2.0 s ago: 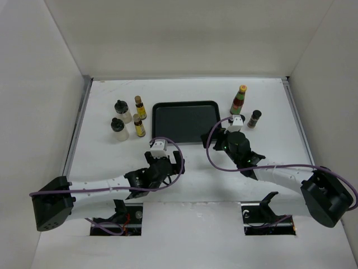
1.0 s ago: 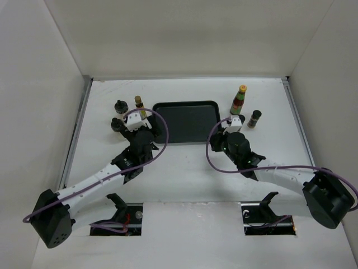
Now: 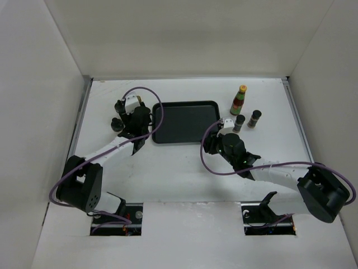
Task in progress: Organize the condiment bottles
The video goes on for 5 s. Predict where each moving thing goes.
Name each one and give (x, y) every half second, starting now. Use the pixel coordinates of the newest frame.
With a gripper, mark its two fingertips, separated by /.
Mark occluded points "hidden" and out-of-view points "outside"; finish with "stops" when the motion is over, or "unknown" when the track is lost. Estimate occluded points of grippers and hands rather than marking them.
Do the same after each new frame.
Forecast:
robot's left gripper: (130, 117)/(141, 113) (133, 115)/(138, 113) (151, 96)/(157, 94) (158, 97)/(163, 96) (152, 95)/(169, 92) (131, 92)/(145, 86) (132, 100)/(142, 97) (132, 99)/(141, 96) (134, 103)/(140, 101) (151, 112)/(157, 110) (158, 117)/(166, 116)

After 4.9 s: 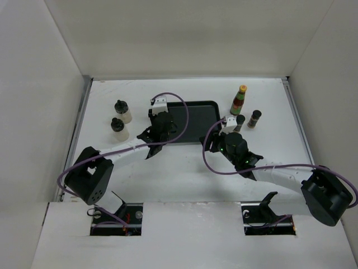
robot's left gripper: (159, 117)/(165, 116) (147, 113)/(167, 110) (109, 128)/(126, 118) (107, 130)/(121, 120) (110, 127)/(120, 119) (115, 109)/(127, 101) (171, 91)/(184, 88) (179, 101)/(191, 99) (180, 101)/(191, 99) (179, 100)/(190, 98) (177, 98)/(192, 95)
robot's right gripper: (200, 138)/(209, 136) (199, 138)/(210, 136) (199, 137)/(211, 135) (198, 139)/(211, 137) (197, 140)/(210, 138) (198, 139)/(211, 137) (205, 134)/(218, 133) (209, 132)/(222, 131) stops

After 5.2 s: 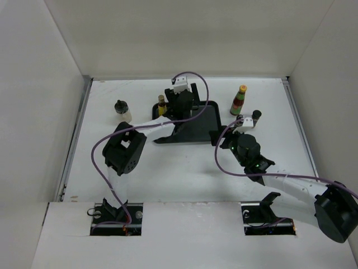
white shaker with black cap: (123, 112) hidden hidden hidden (142, 95) hidden hidden hidden hidden (185, 128) (185, 128)
robot's left gripper: (176, 94)/(193, 91) (114, 86)/(131, 74) (113, 113)/(128, 104) (115, 110)/(126, 104) (117, 102)/(129, 95) (171, 109)/(186, 108) (179, 123)/(191, 123) (177, 121)/(193, 121) (179, 112)/(199, 113) (176, 143)/(181, 145) (157, 143)/(175, 142)
robot's right gripper: (210, 131)/(223, 131) (209, 132)/(223, 132) (209, 132)/(222, 132) (208, 133)/(222, 133) (208, 133)/(222, 133) (217, 129)/(230, 130) (219, 129)/(233, 131) (219, 128)/(233, 131) (225, 124)/(233, 126) (236, 117)/(251, 122) (233, 120)/(248, 124)

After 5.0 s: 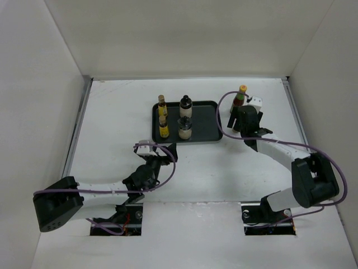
small dark spice jar: (238, 123) (235, 118) (220, 107) (204, 105) (200, 109) stops
small dark spice jar: hidden hidden (254, 119) (254, 119) (254, 119) (254, 119) (254, 119) (249, 117) (226, 109) (212, 105) (211, 106)
robot's right gripper: (233, 120)/(248, 123) (237, 115)/(245, 116) (214, 93)/(222, 94) (200, 99)/(207, 99) (196, 101)/(207, 101) (213, 95)/(228, 97) (254, 111)/(269, 118) (254, 109)/(262, 113) (219, 98)/(227, 99) (210, 99)/(217, 100) (209, 99)/(223, 101)

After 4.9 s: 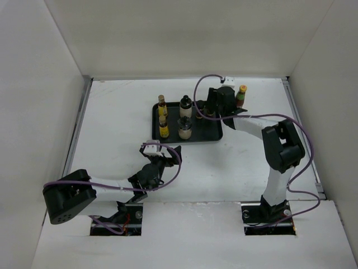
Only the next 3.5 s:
red sauce bottle with yellow cap: (238, 100) hidden (238, 100) (240, 105) (210, 119) (206, 122) stops
robot's right gripper: (208, 101)/(221, 102) (235, 74)/(252, 78) (238, 92)/(246, 93) (240, 92)/(248, 93) (207, 107)/(215, 106) (200, 114)/(210, 113) (207, 107)/(226, 107) (231, 123)/(248, 129)

